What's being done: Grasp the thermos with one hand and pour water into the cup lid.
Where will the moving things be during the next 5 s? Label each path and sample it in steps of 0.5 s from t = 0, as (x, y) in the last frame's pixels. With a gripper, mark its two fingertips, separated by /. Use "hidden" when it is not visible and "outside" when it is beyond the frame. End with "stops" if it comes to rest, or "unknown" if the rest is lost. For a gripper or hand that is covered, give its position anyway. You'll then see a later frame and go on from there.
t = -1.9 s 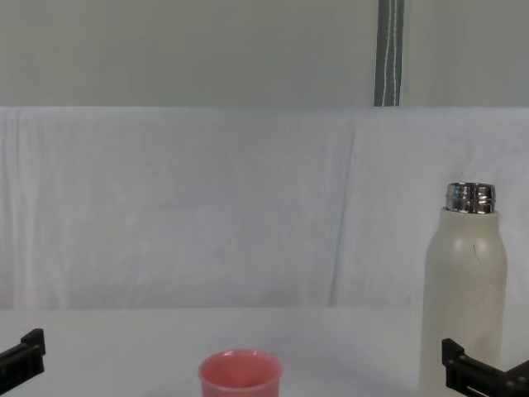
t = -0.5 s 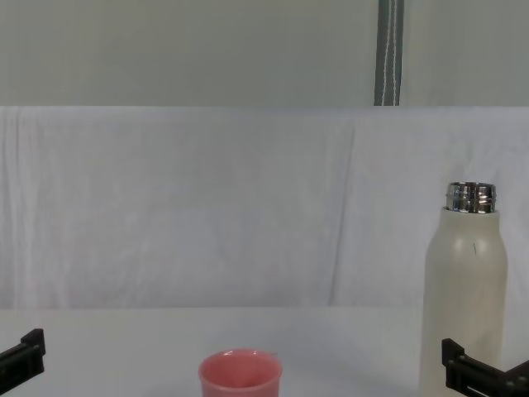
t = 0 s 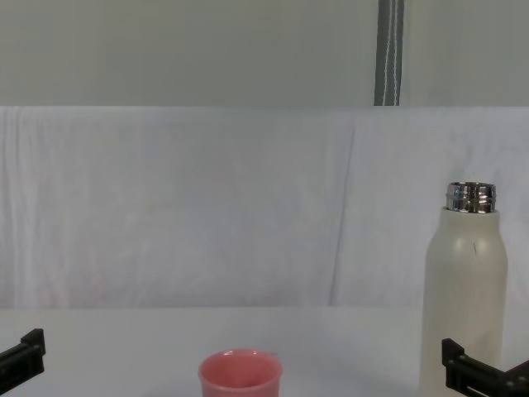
cream thermos with steel neck: (464, 303) (464, 303) (464, 303) (464, 303) (466, 302) (464, 301) (459, 300) (456, 299) (458, 299) (458, 299) (459, 280)
robot's right gripper: (444, 339)/outside (446, 325)/(527, 321) (449, 320)/(527, 318) (441, 316)/(516, 314) (437, 309)/(510, 306) (429, 303)/(500, 300) (416, 297)/(485, 292) (410, 294)/(479, 289) (410, 290)/(477, 285) (411, 290)/(476, 285) (413, 276)/(478, 264)

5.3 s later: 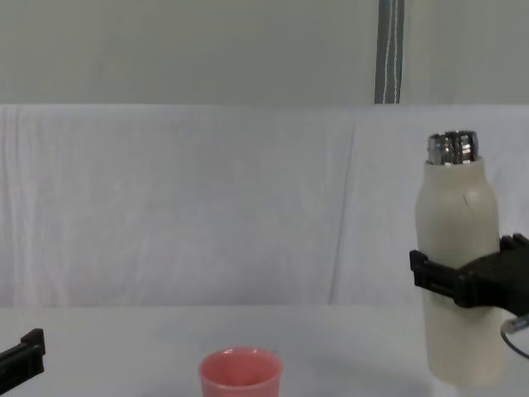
cream thermos with steel neck: (460, 266) (425, 232) (406, 262) (386, 291) (367, 321) (372, 320) (370, 309) (371, 298) (373, 289) stops
robot's right gripper: (412, 249)/(476, 232) (376, 237)/(432, 193) (334, 268)/(374, 202) (320, 319)/(346, 244) (338, 352)/(357, 275) (347, 354)/(361, 277) (342, 341)/(352, 264) (345, 332)/(352, 255) (348, 321)/(354, 245) stops

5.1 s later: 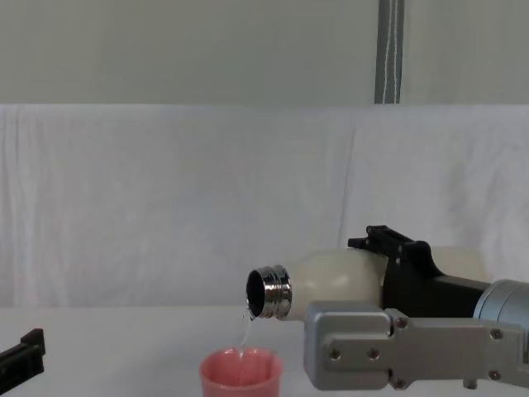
cream thermos with steel neck: (371, 286) (374, 283) (369, 284) (362, 286) (371, 270) (386, 250) (416, 252) (449, 263) (468, 278) (477, 294) (477, 297)
robot's right gripper: (347, 319)/(351, 243) (349, 316)/(354, 240) (353, 313)/(360, 237) (333, 319)/(349, 241) (328, 296)/(360, 222) (339, 266)/(385, 201) (361, 251)/(419, 200) (400, 252)/(467, 223) (422, 269)/(489, 251) (428, 283)/(495, 271) (428, 286)/(495, 275)

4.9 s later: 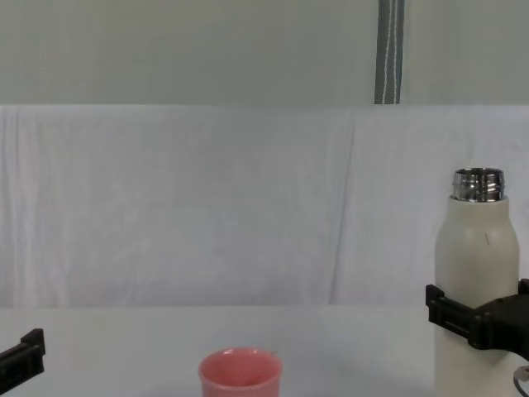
cream thermos with steel neck: (477, 296) (478, 299) (480, 299) (480, 300) (480, 302) (479, 302) (481, 302) (485, 303) stops
robot's right gripper: (429, 284)/(496, 274) (430, 289)/(496, 278) (433, 288)/(500, 278) (432, 289)/(499, 279) (431, 288)/(500, 278) (431, 289)/(500, 279) (433, 290)/(503, 279) (443, 297)/(515, 287) (447, 303)/(520, 293) (447, 300)/(519, 291) (455, 305)/outside

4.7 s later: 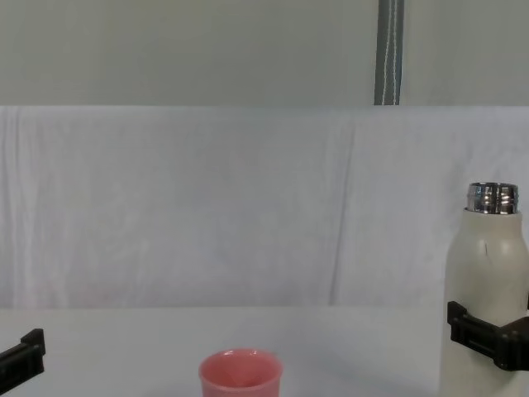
robot's right gripper: (449, 302)/(522, 292) (456, 306)/outside (472, 313)/outside (468, 338)/outside (446, 364)/(527, 349) (417, 376)/(496, 359) stops

